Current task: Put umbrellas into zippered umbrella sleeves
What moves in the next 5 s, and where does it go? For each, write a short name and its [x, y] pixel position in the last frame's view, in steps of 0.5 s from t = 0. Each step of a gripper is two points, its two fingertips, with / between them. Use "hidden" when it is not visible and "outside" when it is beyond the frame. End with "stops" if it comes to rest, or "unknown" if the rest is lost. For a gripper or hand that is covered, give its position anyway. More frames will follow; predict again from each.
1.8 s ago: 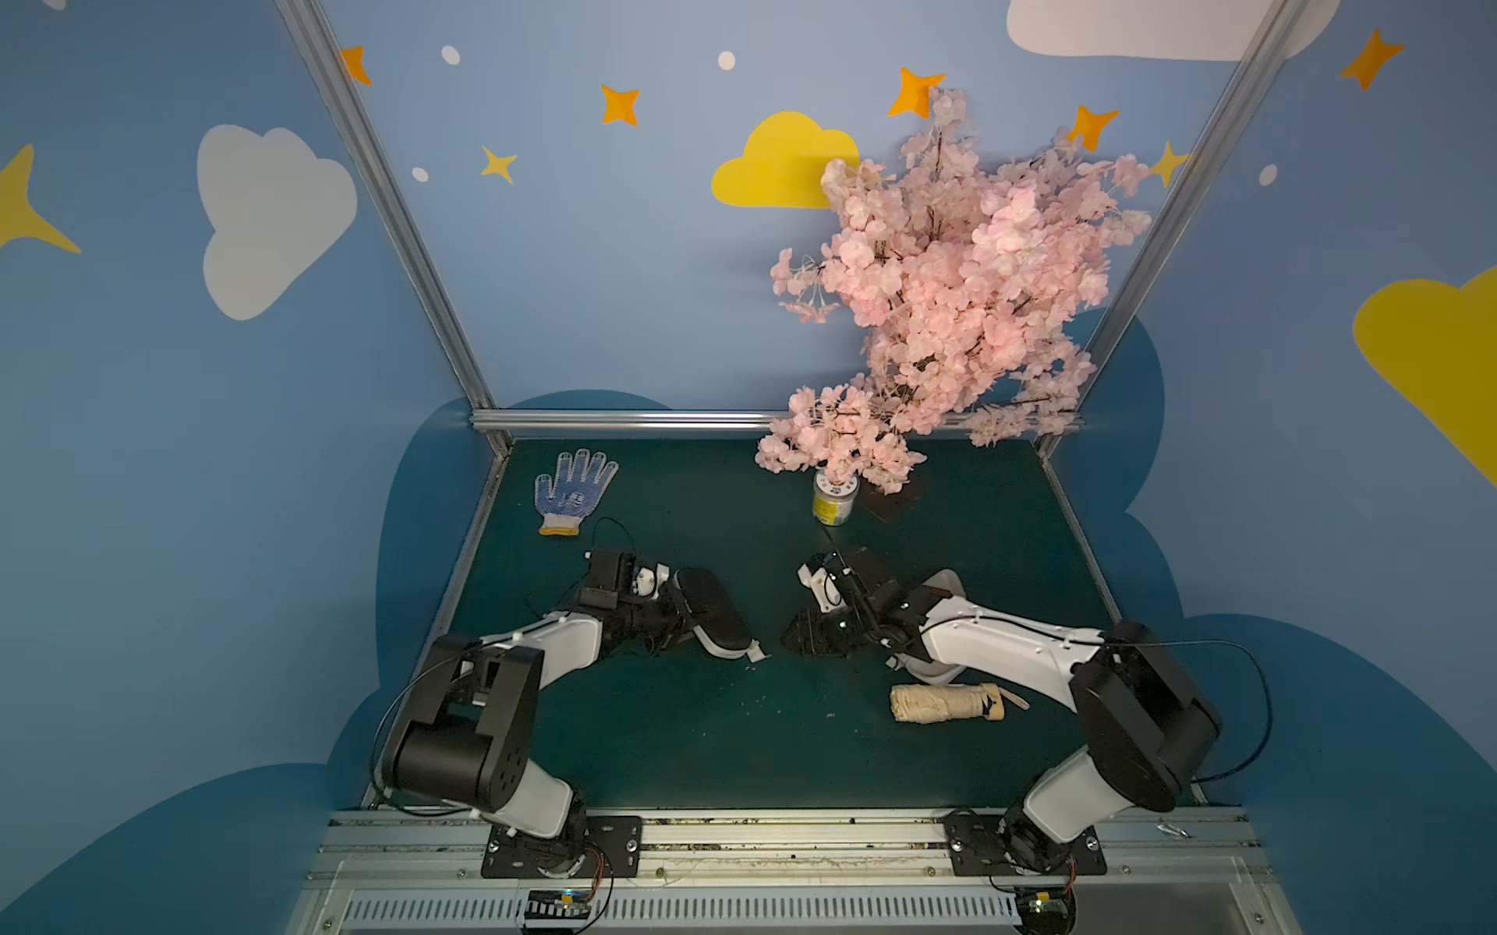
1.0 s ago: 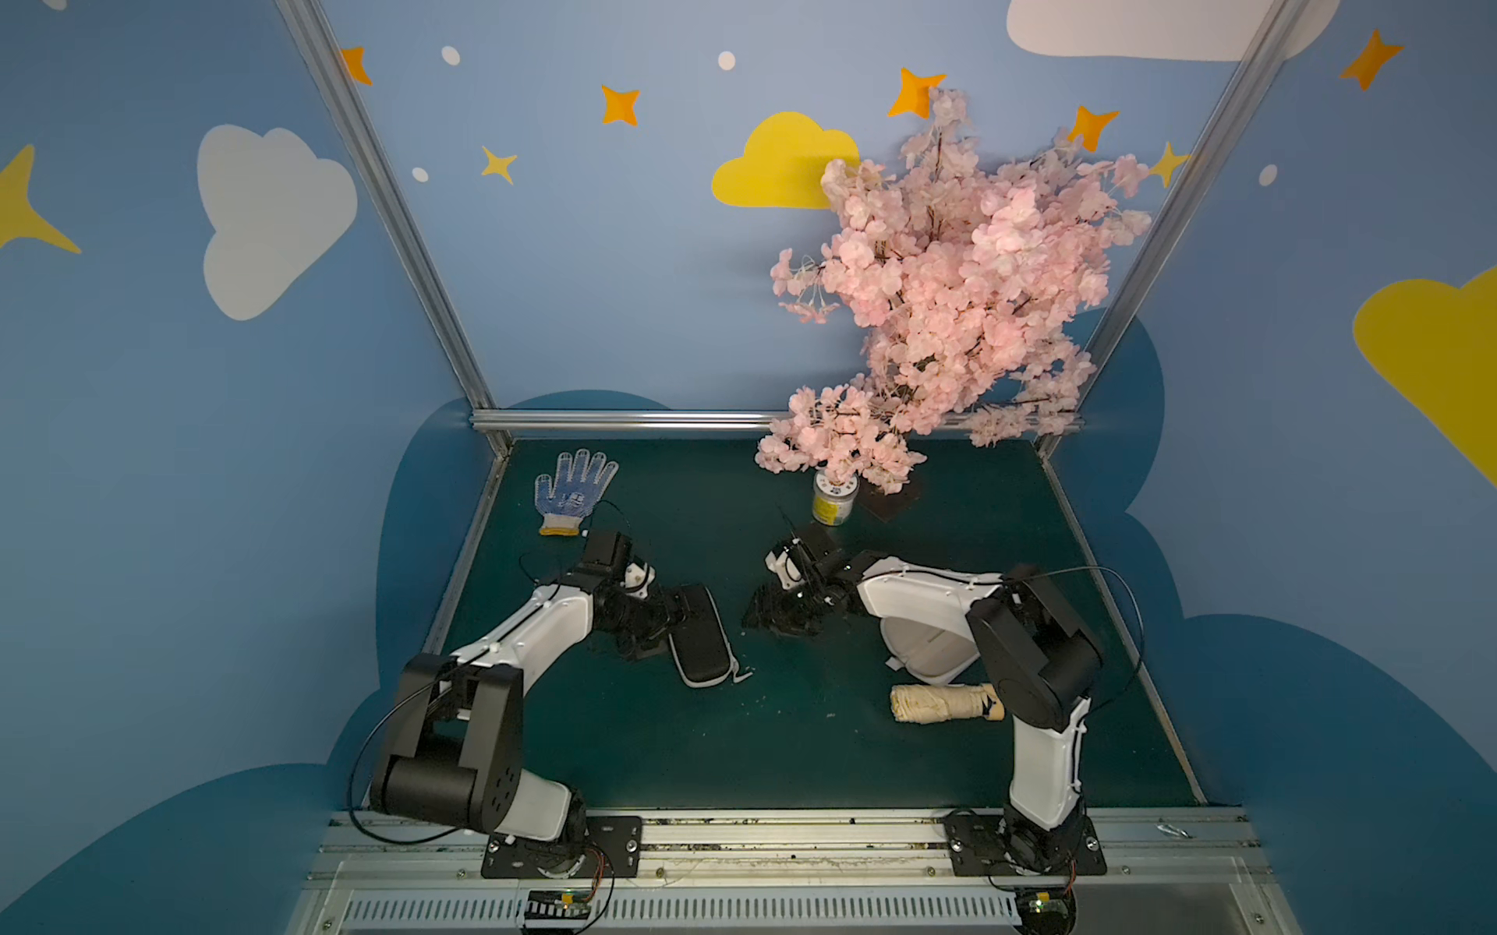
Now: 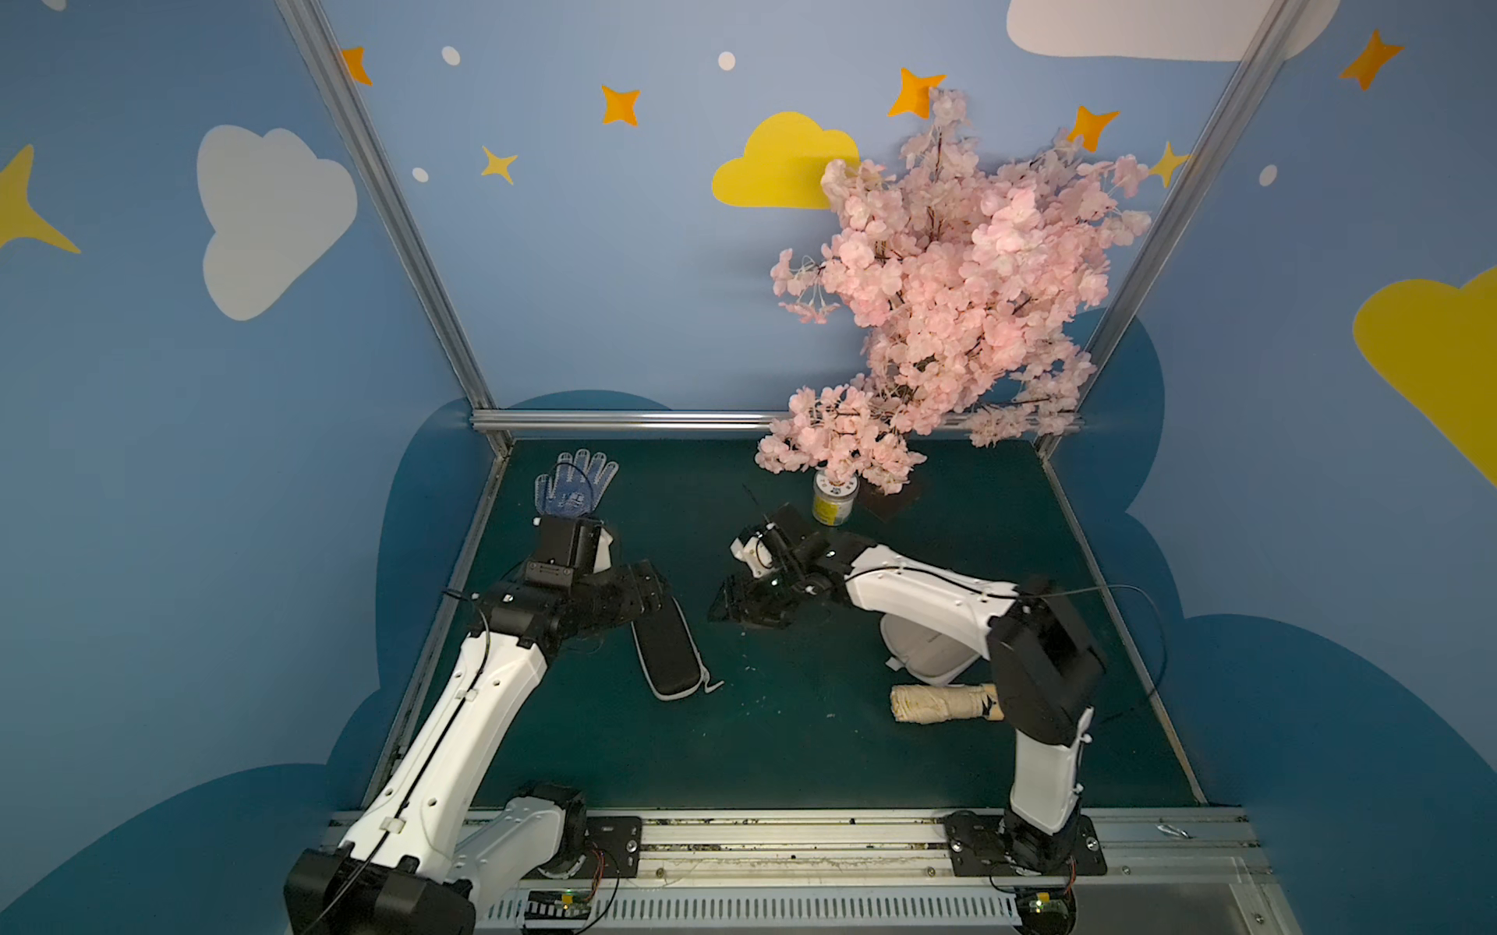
lilac zippered umbrella sleeve: [931, 626] [931, 626] [931, 626] [920, 622] [827, 603] [794, 625] [794, 633] [801, 640] [807, 643] stops
beige folded umbrella: [947, 704] [947, 704] [947, 704] [947, 704] [947, 704] [947, 704] [947, 704] [946, 702] [922, 676] [885, 634] [855, 638]
left gripper: [660, 603]/[664, 582] [783, 636]/[788, 610] [814, 638]/[821, 610] [810, 637]/[817, 609] [781, 621]/[787, 600] [756, 631]/[763, 611] [754, 642]/[762, 621] [759, 652]/[770, 632] [757, 654]/[770, 637] stops
right gripper: [711, 608]/[723, 619] [924, 613]/[932, 634] [958, 620]/[977, 641] [944, 629]/[965, 648] [857, 609]/[878, 623] [830, 625]/[849, 638] [905, 647]/[928, 679] [938, 661]/[972, 711] [911, 643]/[937, 690] [875, 613]/[876, 644] [847, 621]/[840, 646]

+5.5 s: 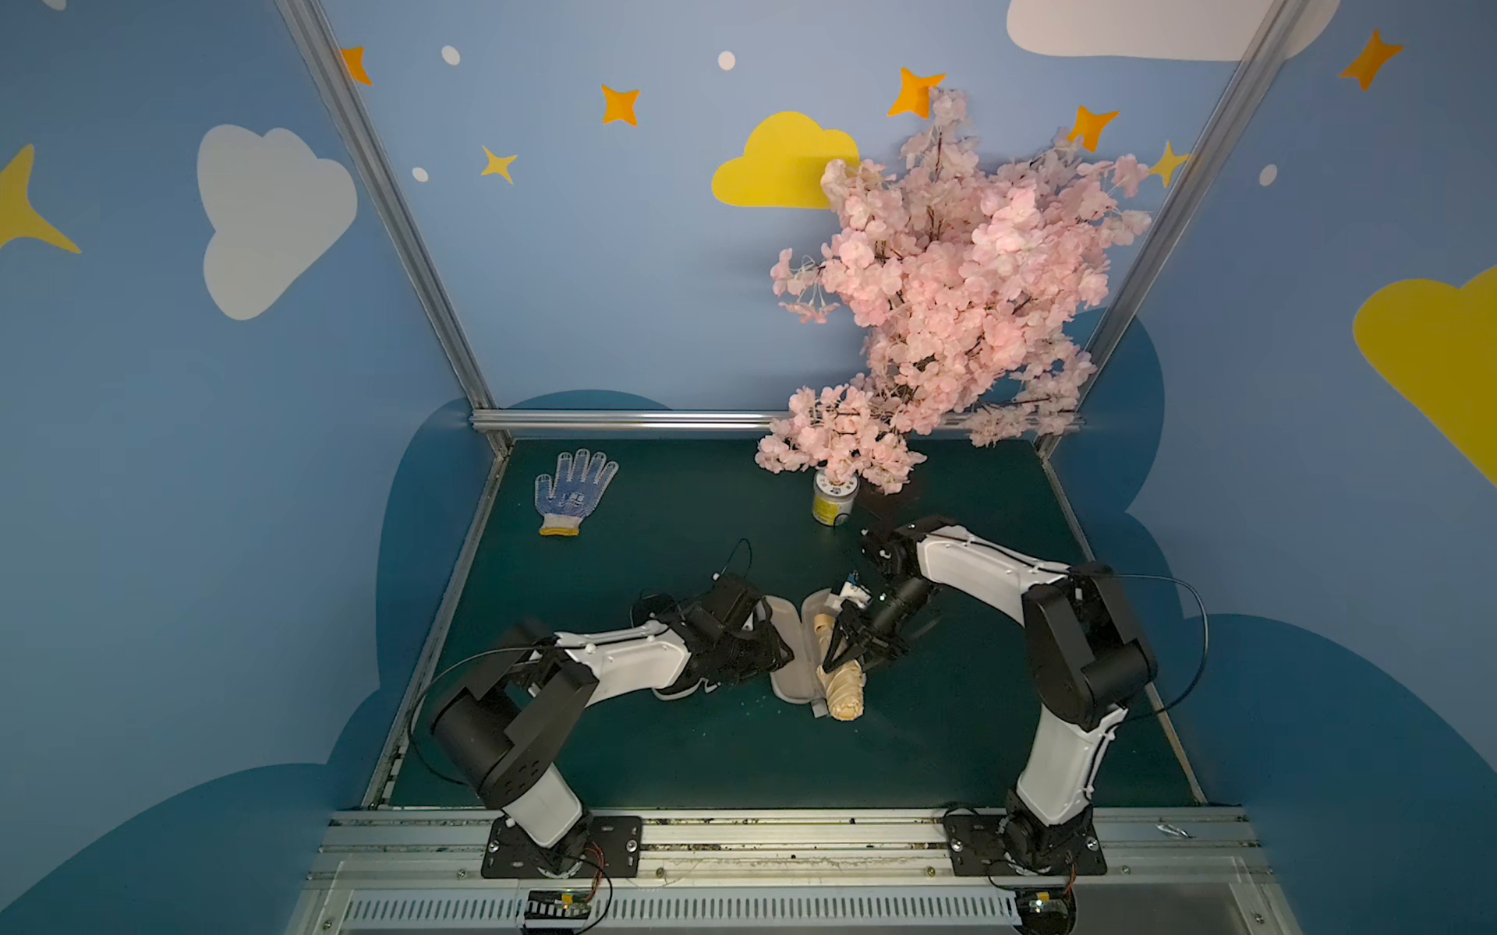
beige folded umbrella: [840, 664] [841, 659] [842, 654] [843, 653] [838, 660] [835, 657] [816, 657] [816, 654] hidden hidden [810, 682]
left gripper: [779, 669]/[793, 654] [787, 669]/[799, 652] [795, 669]/[805, 650] [794, 669]/[803, 649] [785, 669]/[797, 648] [790, 654]/[802, 634] [807, 652]/[820, 640] [848, 682]/[859, 671] [834, 696]/[847, 686] [811, 705]/[826, 695] [794, 708]/[808, 700]
right gripper: [830, 645]/[826, 669] [829, 646]/[836, 661] [828, 647]/[846, 654] [835, 640]/[856, 644] [856, 605]/[878, 616] [846, 649]/[861, 660] [822, 651]/[839, 664] [868, 608]/[887, 624] [831, 578]/[848, 592] [844, 633]/[862, 646] [841, 661]/[861, 673]

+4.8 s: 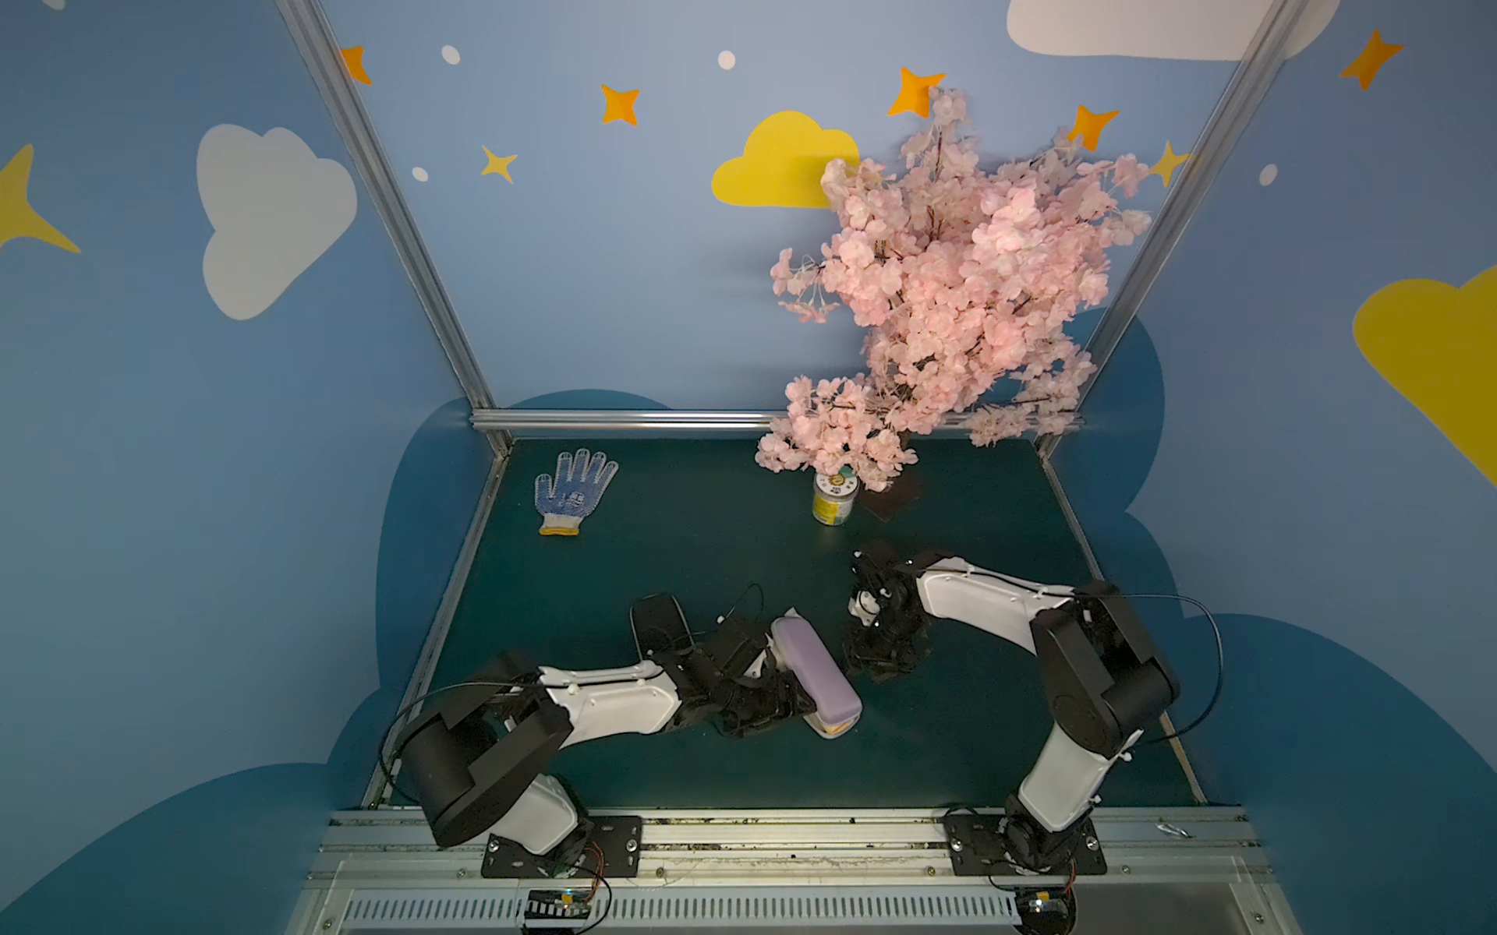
lilac zippered umbrella sleeve: [814, 673] [811, 670] [807, 671] [803, 670] [804, 665] [809, 665] [814, 663] [813, 656] [805, 639] [803, 627] [795, 618]
left gripper: [800, 713]/[814, 706] [783, 699]/[796, 689] [779, 690]/[796, 674] [782, 685]/[808, 665] [783, 684]/[809, 665] [788, 688]/[814, 668] [793, 685]/[821, 663] [788, 680]/[820, 654] [786, 672]/[811, 639] [780, 658]/[802, 627] [774, 651]/[802, 618]
right gripper: [849, 664]/[868, 676] [825, 656]/[846, 668] [811, 659]/[835, 670] [809, 668]/[834, 678] [814, 659]/[836, 673] [823, 659]/[844, 677] [816, 657]/[844, 675] [809, 651]/[844, 667] [804, 634]/[842, 651] [807, 621]/[842, 637] [796, 615]/[837, 631]

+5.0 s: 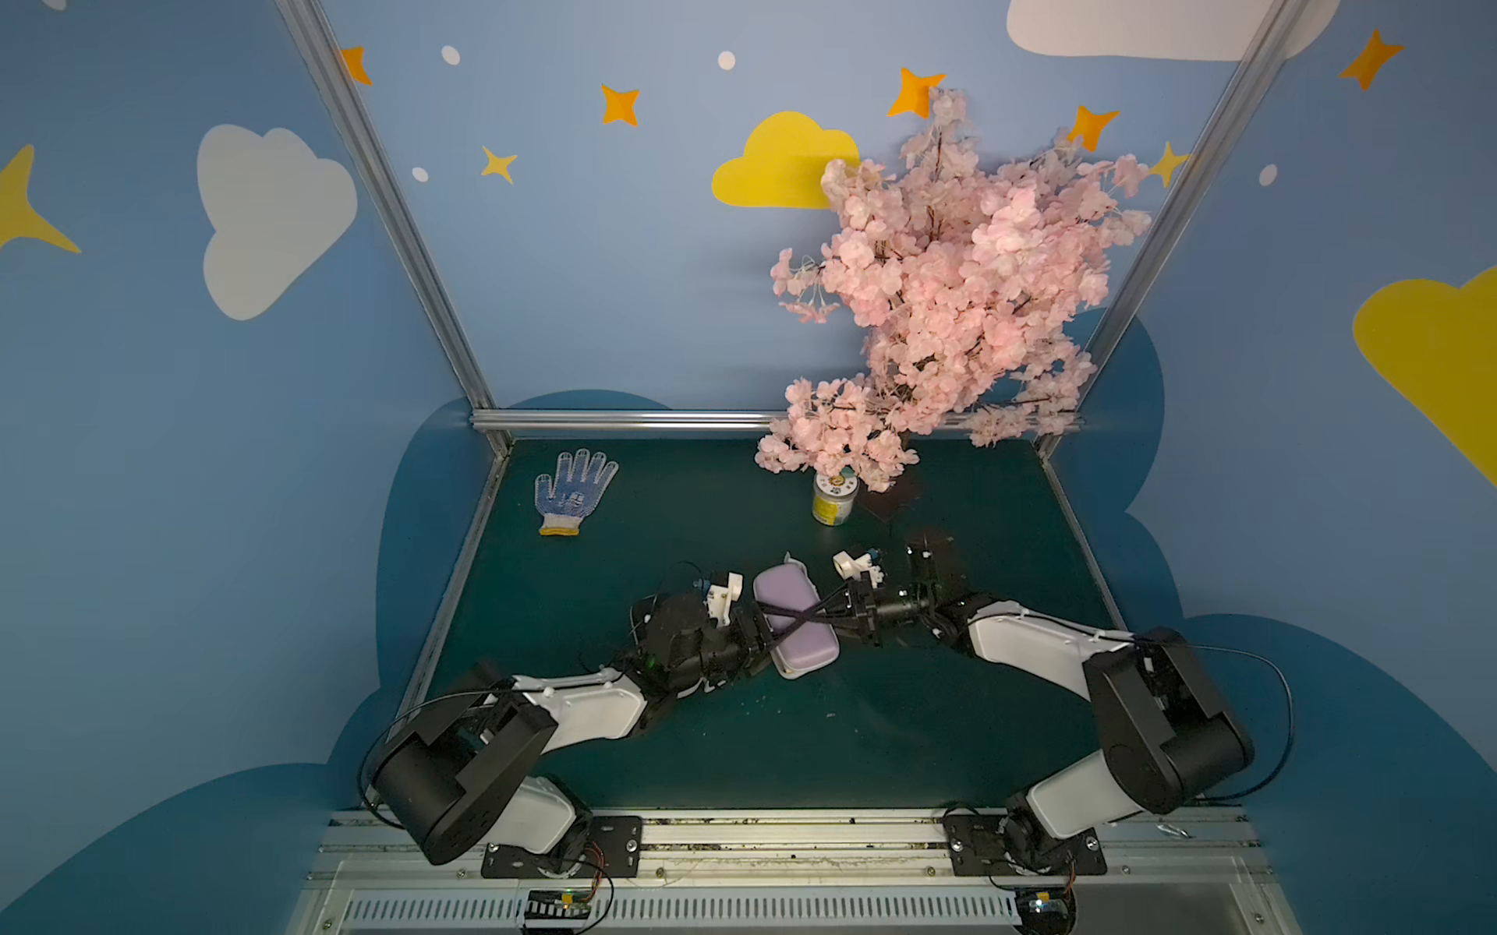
lilac zippered umbrella sleeve: [795, 619] [790, 600] [786, 582] [785, 576] [785, 577] [783, 576] [783, 584] [780, 602] [800, 617] stops
left gripper: [774, 652]/[802, 619] [771, 628]/[797, 600] [769, 605]/[791, 582] [769, 596]/[790, 575] [769, 596]/[790, 575] [766, 595]/[787, 573] [767, 603]/[789, 582] [767, 624]/[790, 602] [795, 652]/[812, 619] [779, 666]/[781, 647] [751, 612]/[763, 594]
right gripper: [795, 615]/[837, 631] [814, 616]/[837, 636] [833, 617]/[837, 641] [823, 610]/[822, 633] [813, 600]/[814, 616] [811, 611]/[812, 624] [800, 632]/[803, 643] [786, 657]/[793, 667] [828, 666]/[835, 680] [844, 647]/[851, 664] [840, 619]/[847, 633]

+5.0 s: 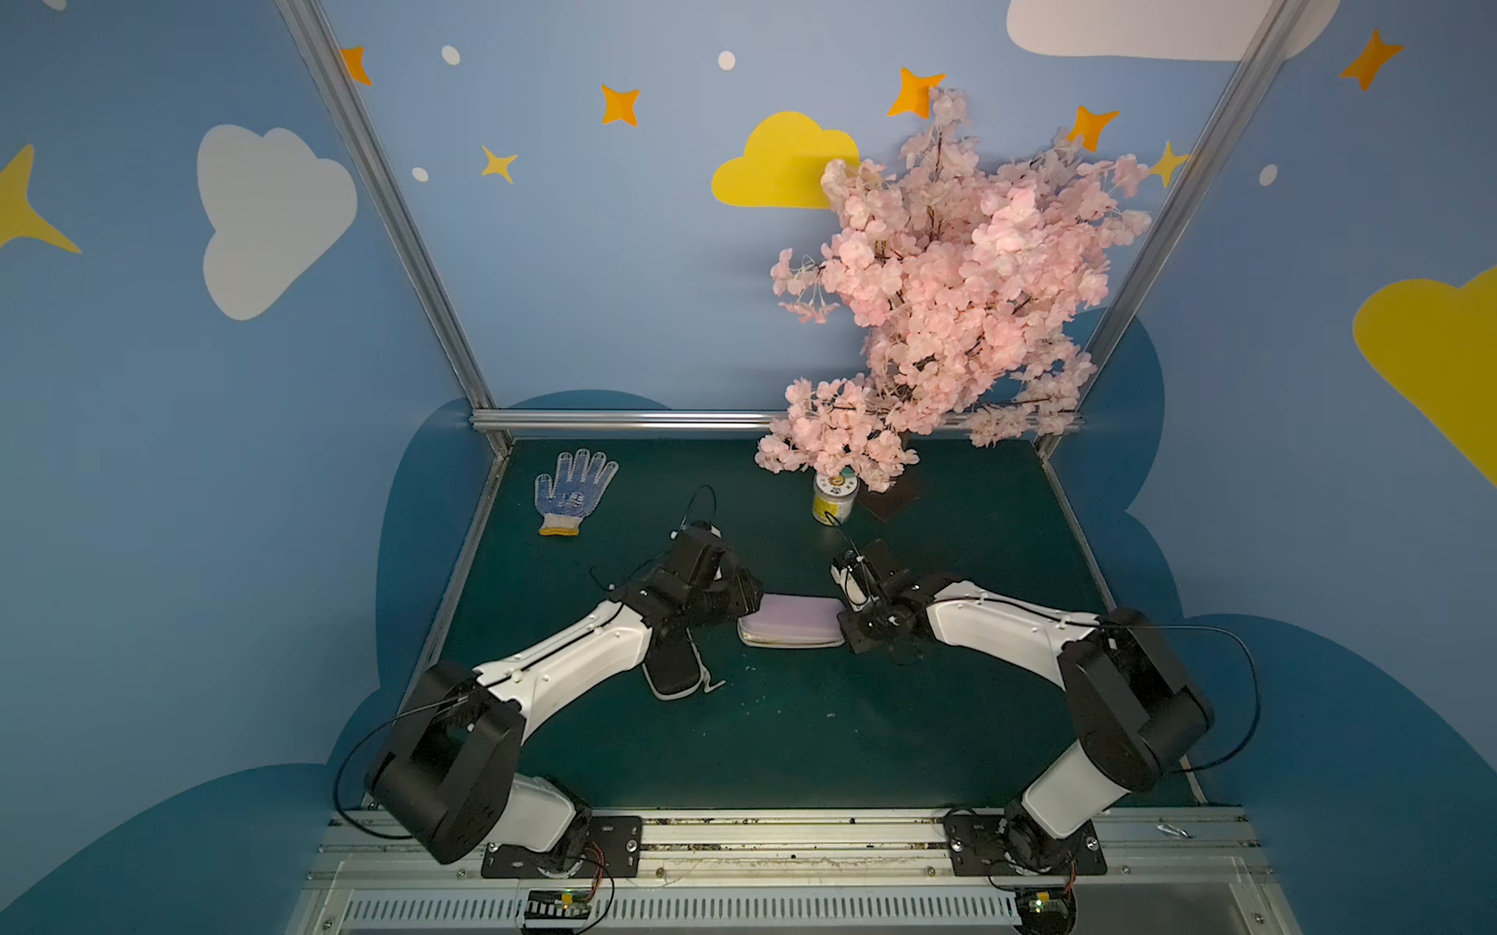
left gripper: [751, 612]/[763, 594] [772, 632]/[786, 618] [799, 632]/[815, 623] [813, 647]/[829, 640] [807, 645]/[823, 636] [769, 617]/[785, 605] [750, 626]/[766, 612] [769, 619]/[785, 607] [789, 610]/[805, 600] [800, 612]/[816, 603] [802, 612]/[819, 603]
right gripper: [840, 619]/[847, 633] [840, 613]/[847, 627] [840, 610]/[847, 624] [837, 615]/[844, 629] [821, 638]/[830, 654] [825, 629]/[835, 646] [819, 610]/[828, 628] [810, 598]/[821, 617] [811, 598]/[823, 617] [823, 609]/[834, 624] [827, 642]/[837, 658]

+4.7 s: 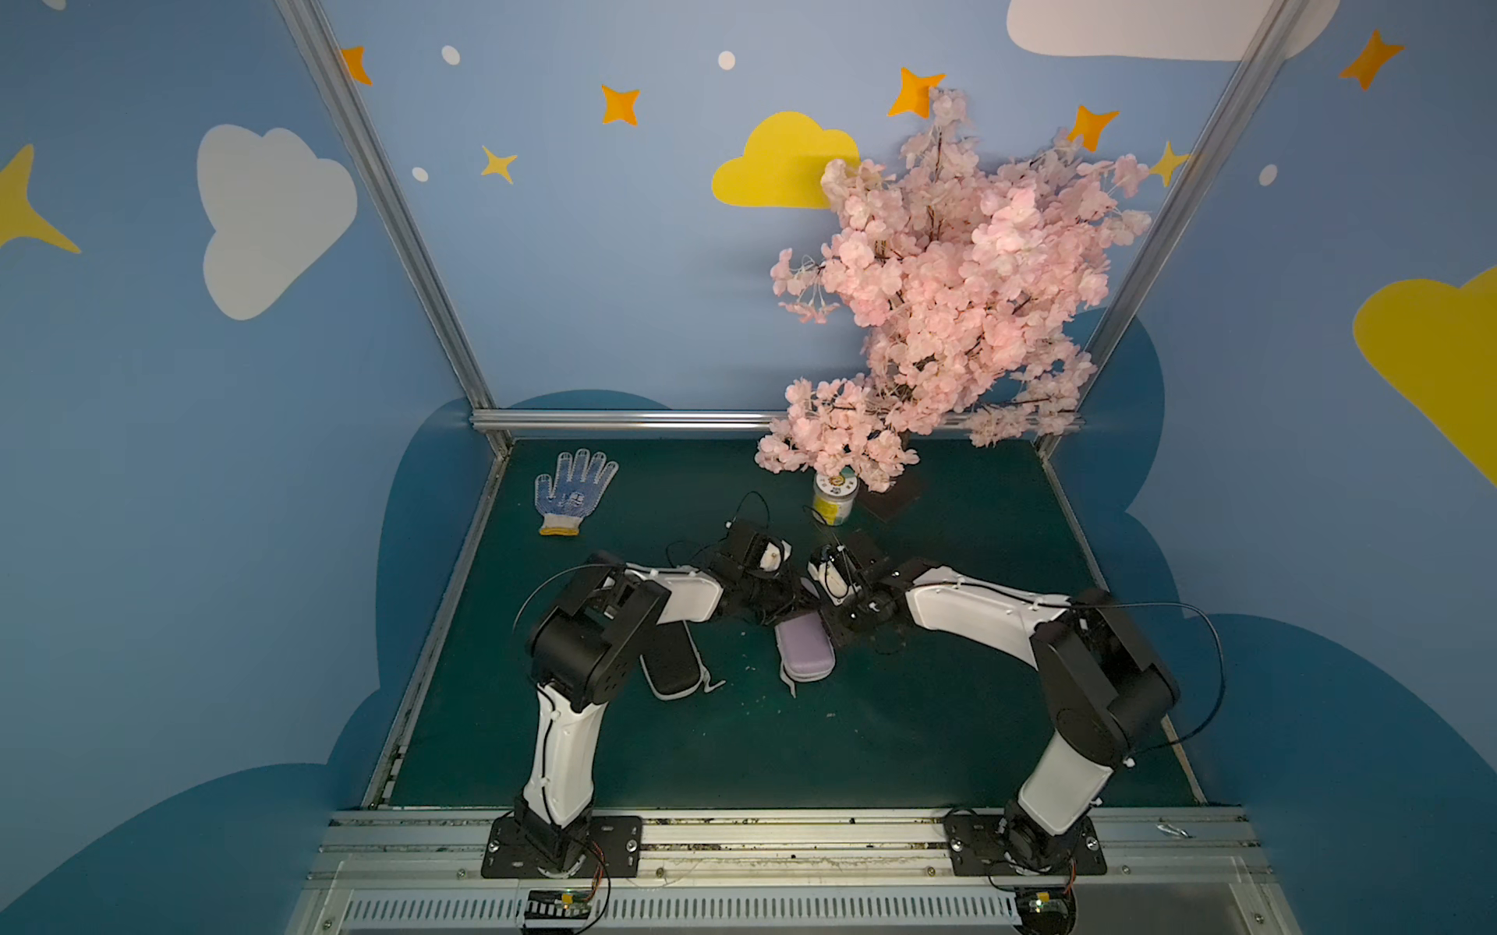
lilac zippered umbrella sleeve: [800, 629] [800, 629] [800, 629] [800, 629] [800, 629] [800, 629] [800, 629] [788, 633] [774, 638] stops
left gripper: [802, 612]/[819, 603] [802, 612]/[819, 603] [802, 614]/[819, 605] [802, 615]/[819, 605] [802, 615]/[819, 605] [802, 615]/[819, 605] [802, 615]/[819, 605] [724, 630]/[737, 616] [632, 646]/[642, 628] [640, 629]/[652, 611] [601, 615]/[643, 600]
right gripper: [830, 615]/[840, 629] [825, 660]/[836, 677] [805, 682]/[818, 702] [788, 683]/[801, 705] [775, 681]/[787, 704] [767, 686]/[778, 706] [754, 681]/[768, 698] [776, 646]/[789, 662] [795, 615]/[809, 627] [775, 641]/[791, 651] [846, 608]/[884, 612]

